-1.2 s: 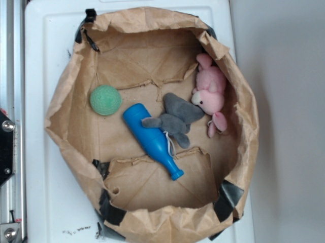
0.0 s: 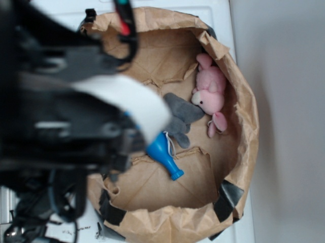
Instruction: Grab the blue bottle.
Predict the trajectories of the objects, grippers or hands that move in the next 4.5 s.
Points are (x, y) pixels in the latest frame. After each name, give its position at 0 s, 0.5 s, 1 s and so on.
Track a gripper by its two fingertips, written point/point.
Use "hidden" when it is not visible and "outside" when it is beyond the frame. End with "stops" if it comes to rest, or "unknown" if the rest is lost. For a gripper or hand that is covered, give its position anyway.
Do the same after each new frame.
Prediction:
black robot gripper: (66, 165)/(114, 144) (135, 148)/(178, 125) (142, 143)/(180, 119) (147, 139)/(185, 114) (148, 148)/(185, 125) (151, 171)/(186, 151) (152, 170)/(185, 150) (144, 159)/(177, 139) (136, 151)/(166, 132) (140, 148)/(164, 133)

